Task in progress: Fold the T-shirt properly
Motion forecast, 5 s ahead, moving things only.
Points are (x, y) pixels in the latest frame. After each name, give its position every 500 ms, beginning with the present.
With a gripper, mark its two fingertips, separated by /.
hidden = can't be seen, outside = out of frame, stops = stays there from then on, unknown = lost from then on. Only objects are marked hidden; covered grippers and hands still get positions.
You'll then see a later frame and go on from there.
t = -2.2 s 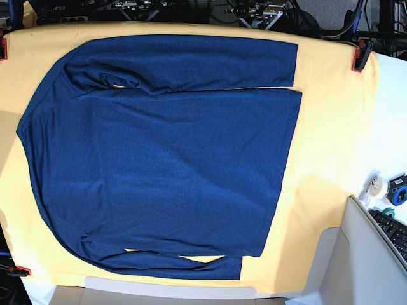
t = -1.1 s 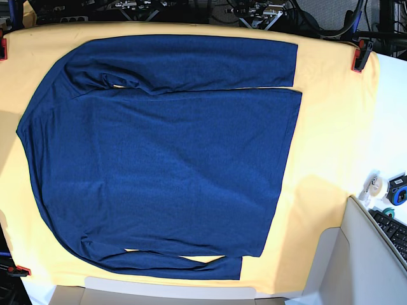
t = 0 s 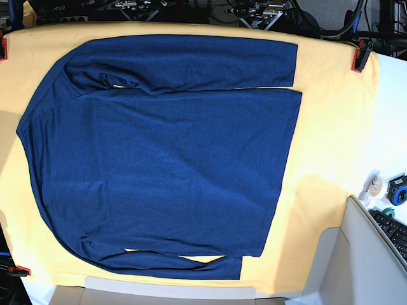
robot's left gripper: (248, 15)/(248, 15) (248, 16)/(248, 16) (248, 15)/(247, 15) (248, 16)/(247, 16) (246, 15)/(246, 15) (243, 15)/(243, 15) (247, 18)/(246, 18) (256, 8)/(256, 8) (274, 3)/(274, 3) (265, 10)/(264, 10) (265, 20)/(262, 19)
robot's right gripper: (148, 7)/(147, 7) (148, 7)/(147, 7) (148, 7)/(148, 7) (154, 7)/(153, 7) (154, 7)/(154, 7) (152, 7)/(152, 7) outside outside outside outside (67, 30)/(66, 30)

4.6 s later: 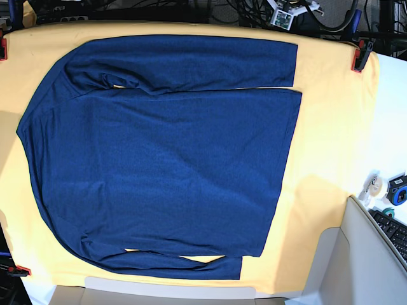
robot's left gripper: (264, 14)/(264, 14) (269, 28)/(264, 26) (289, 66)/(281, 65) (300, 74)/(289, 72) (303, 79)/(293, 77) (324, 79)/(316, 79) (317, 66)/(311, 67) (290, 63)/(284, 63) (280, 54)/(274, 54) (270, 49)/(269, 48) (270, 76)/(270, 76)
robot's right gripper: outside (68, 36)/(68, 36) (60, 56)/(56, 51) (74, 47)/(72, 40) (87, 60)/(86, 53) (94, 60)/(94, 60) (100, 63)/(100, 62) (100, 63)/(100, 62) (100, 62)/(100, 62) (102, 58)/(101, 58) (94, 80)/(94, 79)

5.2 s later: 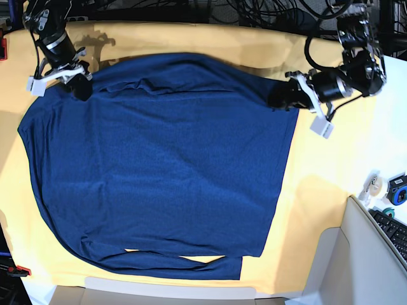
blue long-sleeved T-shirt: (156, 162) (155, 176) stops
robot's left gripper: (272, 97)/(272, 97) (288, 130)/(288, 130) (294, 114)/(294, 114) (290, 110)/(284, 108) (291, 109)/(285, 107) (291, 109)/(285, 107) (291, 109)/(284, 107) (291, 109)/(285, 107) (312, 117)/(305, 116) (306, 104)/(299, 104) (281, 99)/(275, 98)
robot's right gripper: (91, 95)/(90, 95) (80, 126)/(79, 125) (85, 107)/(85, 107) (94, 116)/(85, 106) (73, 125)/(63, 113) (43, 110)/(39, 94) (53, 111)/(53, 95) (55, 120)/(55, 104) (61, 110)/(61, 109) stops

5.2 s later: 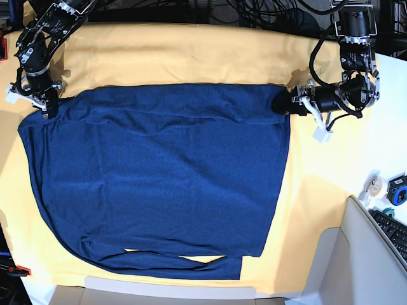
blue long-sleeved T-shirt: (155, 173) (154, 173) (152, 177) (151, 185) (151, 194) (152, 196) (155, 198) (156, 191) stops
robot's left gripper: (280, 98)/(274, 98) (275, 95)/(275, 95) (274, 132)/(273, 132) (279, 165)/(278, 165) (282, 175)/(281, 175) (291, 179)/(291, 179) (291, 158)/(290, 158) (295, 142)/(289, 142) (289, 138)/(283, 137) stops
robot's right gripper: (62, 111)/(62, 110) (64, 111)/(64, 110) (62, 128)/(62, 128) (54, 156)/(54, 155) (50, 145)/(50, 145) (45, 152)/(45, 151) (42, 151)/(42, 151) (52, 147)/(47, 136) (38, 150)/(31, 137) (43, 131)/(40, 117) (38, 135)/(40, 120)

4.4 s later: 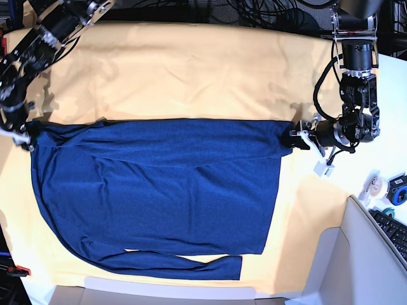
blue long-sleeved T-shirt: (156, 191) (156, 191) (156, 191) (156, 191) (156, 191) (156, 191) (156, 191) (157, 189) (159, 171) (160, 153) (160, 136)
robot's left gripper: (289, 138)/(283, 137) (289, 138)/(283, 137) (289, 138)/(283, 137) (289, 137)/(282, 136) (283, 135)/(275, 135) (279, 132)/(272, 133) (263, 131)/(261, 131) (269, 129)/(268, 129) (280, 112)/(280, 111) (287, 84)/(286, 84) (294, 55)/(293, 55)
robot's right gripper: (35, 148)/(29, 134) (36, 130)/(38, 115) (41, 146)/(44, 132) (45, 140)/(46, 138) (46, 140)/(46, 138) (46, 140)/(46, 138) (46, 140)/(46, 138) (46, 133)/(46, 132) (34, 106)/(34, 104) (26, 83)/(26, 81) (29, 60)/(28, 59)

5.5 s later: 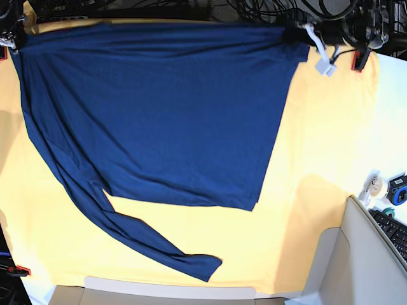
robot's left gripper: (287, 31)/(286, 30) (285, 45)/(284, 45) (285, 65)/(284, 65) (267, 66)/(267, 66) (275, 65)/(268, 61) (302, 77)/(293, 73) (302, 77)/(293, 73) (301, 79)/(293, 74) (304, 112)/(295, 107) (313, 174)/(304, 174) (273, 179)/(264, 182)
robot's right gripper: (24, 44)/(23, 42) (22, 44)/(22, 43) (25, 46)/(25, 45) (27, 46)/(26, 45) (27, 46)/(26, 45) (20, 55)/(19, 53) (19, 50)/(17, 45) (10, 45)/(7, 31) outside (34, 174)/(24, 165) (40, 179)/(28, 171)

